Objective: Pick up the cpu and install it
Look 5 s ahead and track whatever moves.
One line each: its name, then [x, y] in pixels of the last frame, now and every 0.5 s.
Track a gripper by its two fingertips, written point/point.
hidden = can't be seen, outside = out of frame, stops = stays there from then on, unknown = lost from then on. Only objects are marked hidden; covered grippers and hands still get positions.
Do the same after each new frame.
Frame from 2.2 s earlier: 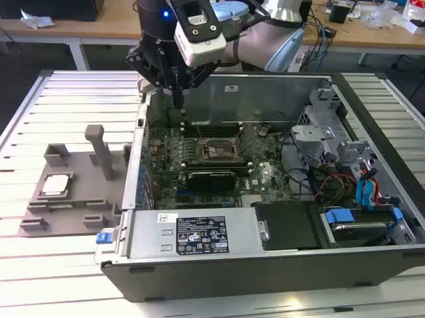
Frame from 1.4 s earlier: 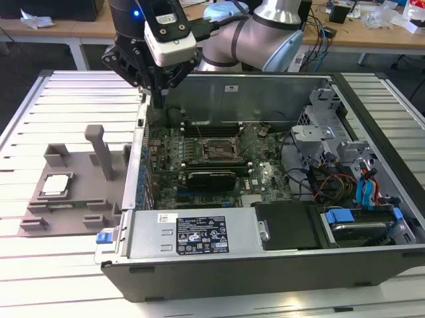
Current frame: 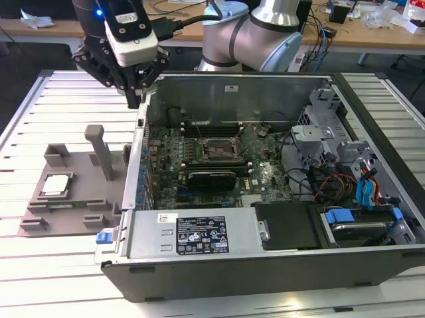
gripper: [137, 107]/[137, 107] [129, 107]/[129, 107] [120, 107]/[119, 107] [111, 107]/[110, 107] [99, 107]/[98, 107] [89, 107]/[88, 107] [79, 107]/[79, 107] [72, 107]/[72, 107] [65, 108]/[64, 108] [54, 108]/[54, 108] [47, 108]/[46, 108]

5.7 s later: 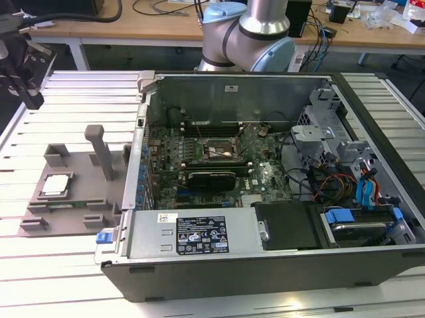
gripper: [40, 108]/[40, 108] [32, 108]/[32, 108] [28, 108]/[27, 108] [27, 108]/[27, 108] [27, 108]/[27, 108] [27, 108]/[27, 108] [36, 108]/[18, 108] [42, 107]/[10, 106] stops

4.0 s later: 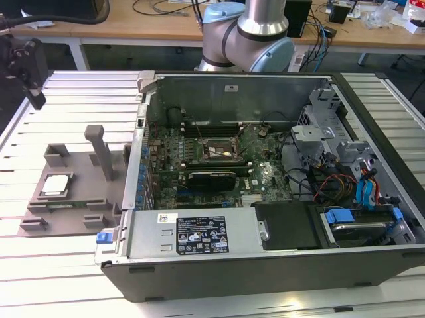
gripper: [43, 108]/[10, 107] [43, 109]/[11, 108] [44, 110]/[11, 109] [44, 110]/[12, 109] [44, 111]/[12, 110] [44, 111]/[12, 110] [45, 112]/[13, 111] [45, 113]/[14, 112] [46, 114]/[14, 114] stops

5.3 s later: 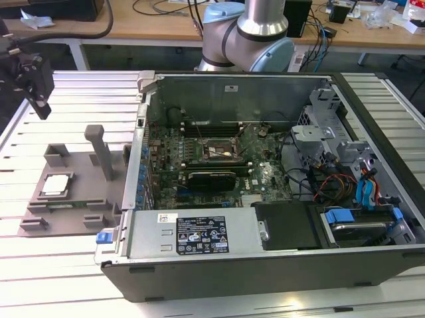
gripper: [48, 117]/[16, 117] [49, 119]/[17, 118] [50, 121]/[19, 120] [50, 122]/[20, 122] [51, 123]/[20, 123] [52, 125]/[21, 124] [53, 127]/[22, 126] [54, 128]/[23, 127] [55, 130]/[25, 129] [55, 131]/[26, 131] [56, 133]/[27, 132]

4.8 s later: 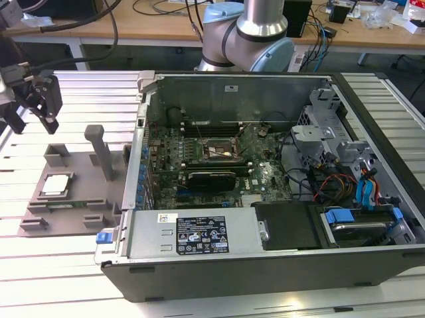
gripper: [56, 132]/[26, 131] [57, 134]/[27, 134] [58, 136]/[29, 136] [59, 139]/[31, 138] [60, 141]/[32, 140] [61, 142]/[33, 142] [62, 143]/[33, 143] [60, 145]/[32, 145] [60, 148]/[32, 148] [61, 151]/[33, 151] [63, 154]/[35, 153]

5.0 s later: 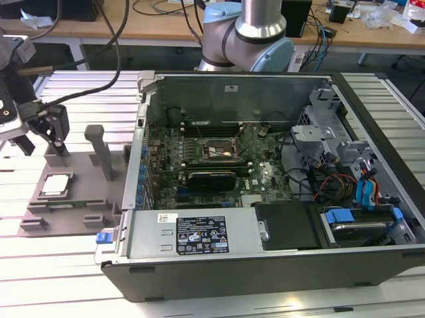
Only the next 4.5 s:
gripper: [63, 154]/[35, 153] [64, 156]/[37, 156] [65, 158]/[38, 157] [66, 160]/[39, 159] [67, 160]/[40, 160] [68, 161]/[37, 161] [66, 166]/[34, 167] [66, 168]/[35, 169] stops

